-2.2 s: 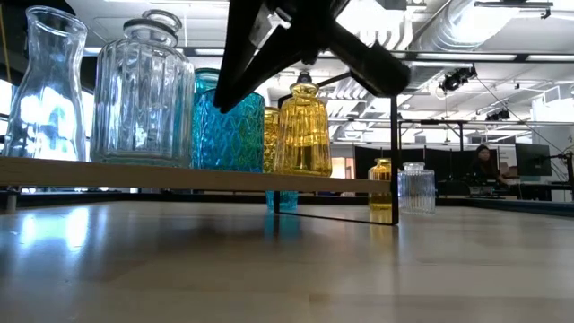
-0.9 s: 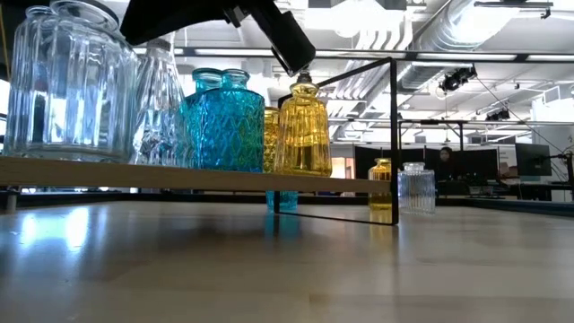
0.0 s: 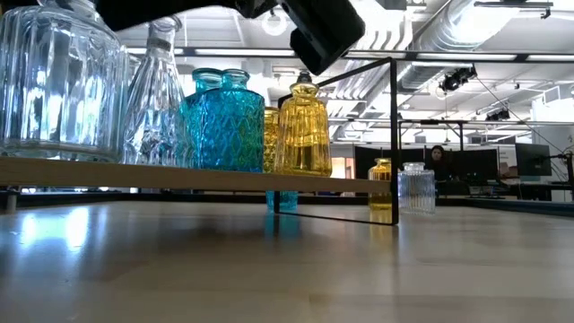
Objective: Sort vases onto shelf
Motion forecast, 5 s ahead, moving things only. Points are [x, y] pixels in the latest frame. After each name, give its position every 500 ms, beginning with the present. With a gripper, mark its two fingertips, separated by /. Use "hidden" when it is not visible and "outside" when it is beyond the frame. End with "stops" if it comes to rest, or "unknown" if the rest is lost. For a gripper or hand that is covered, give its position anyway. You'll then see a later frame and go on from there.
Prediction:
clear ribbed glass jar vase: [61, 78] [61, 78] [57, 80] [53, 82] [52, 83] [52, 83] [52, 83] [49, 90] [49, 94] stops
robot's right gripper: [108, 18]/[108, 18] [94, 9]/[94, 9] [101, 31]/[101, 31] [114, 36]/[114, 36] outside outside [47, 85]/[47, 85] [59, 87]/[59, 87] [54, 76]/[54, 76] [53, 68]/[53, 68] outside

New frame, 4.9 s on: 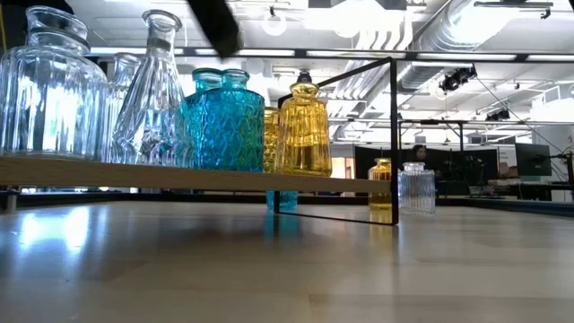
robot's left gripper: outside outside outside outside outside outside outside outside outside [221, 31]/[221, 31] [180, 36]/[180, 36]
robot's right gripper: outside outside outside outside outside outside outside outside outside [418, 22]/[418, 22] [386, 45]/[386, 45]

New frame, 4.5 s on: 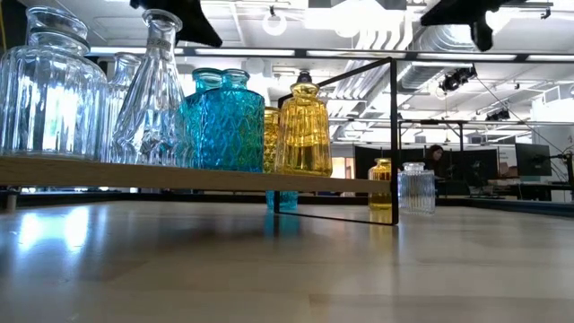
yellow ribbed cylindrical vase: [382, 184] [382, 184] [382, 184] [382, 184] [382, 184] [382, 184] [381, 184] [380, 184] [377, 169] [374, 105] [371, 41]
robot's left gripper: [221, 31]/[221, 31] [180, 36]/[180, 36] [168, 40]/[168, 40] [169, 40]/[169, 40] [170, 39]/[170, 39] stops
robot's right gripper: [418, 22]/[418, 22] [386, 45]/[386, 45] [374, 72]/[374, 72] [371, 102]/[371, 102] [385, 132]/[386, 134] [383, 155]/[390, 161] [379, 156]/[387, 162] [379, 167]/[387, 172] [384, 170]/[384, 171] [378, 130]/[379, 130] [386, 24]/[386, 24]

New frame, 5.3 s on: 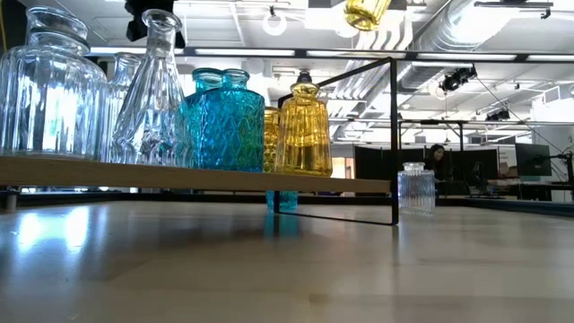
yellow ribbed cylindrical vase: [369, 3] [363, 28] [357, 53] [351, 69] [344, 85] [341, 108] [349, 114] [353, 123] [345, 130] stops
robot's left gripper: [183, 33]/[183, 33] [185, 31]/[185, 31] [185, 31]/[185, 31] [176, 28]/[176, 28] outside outside stops
robot's right gripper: outside outside [349, 13]/[349, 13] [349, 39]/[349, 39] [354, 58]/[355, 58] [350, 80]/[350, 81] [360, 85]/[360, 85] [351, 90]/[352, 90] [346, 102]/[347, 102] [349, 105]/[350, 106] [348, 106]/[359, 109]

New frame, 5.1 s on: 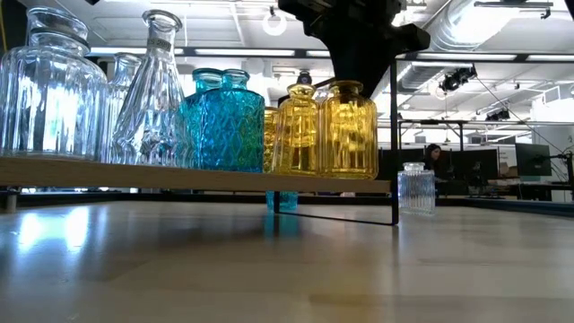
robot's left gripper: outside outside outside outside outside outside outside outside [202, 3]/[202, 3] [205, 6]/[205, 6] [200, 11]/[200, 11]
robot's right gripper: [348, 107]/[359, 109] [342, 109]/[354, 111] [339, 110]/[350, 113] [341, 97]/[353, 100] [331, 87]/[343, 91] [325, 71]/[338, 77] [294, 10]/[304, 19] [296, 27]/[304, 34] [302, 48]/[307, 54] [299, 68]/[304, 74] [309, 84]/[314, 89]

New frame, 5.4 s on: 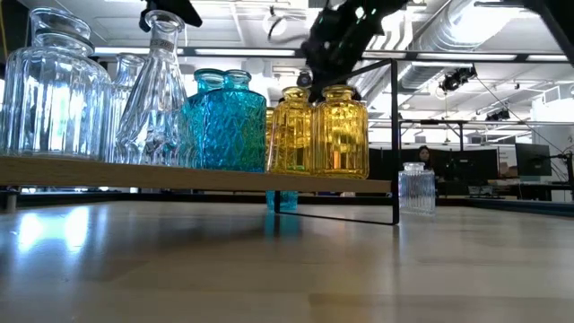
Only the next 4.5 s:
blue textured glass vase: [283, 181] [283, 181] [283, 181] [283, 181] [283, 181] [275, 181] [269, 181] [264, 181] stops
robot's right gripper: [308, 106]/[313, 111] [290, 139]/[295, 144] [312, 132]/[317, 135] [311, 126]/[316, 130] [291, 157]/[295, 161] [286, 154]/[291, 159] [272, 149]/[277, 154] [271, 152]/[276, 156] [262, 160]/[267, 164] [269, 164]/[269, 165]

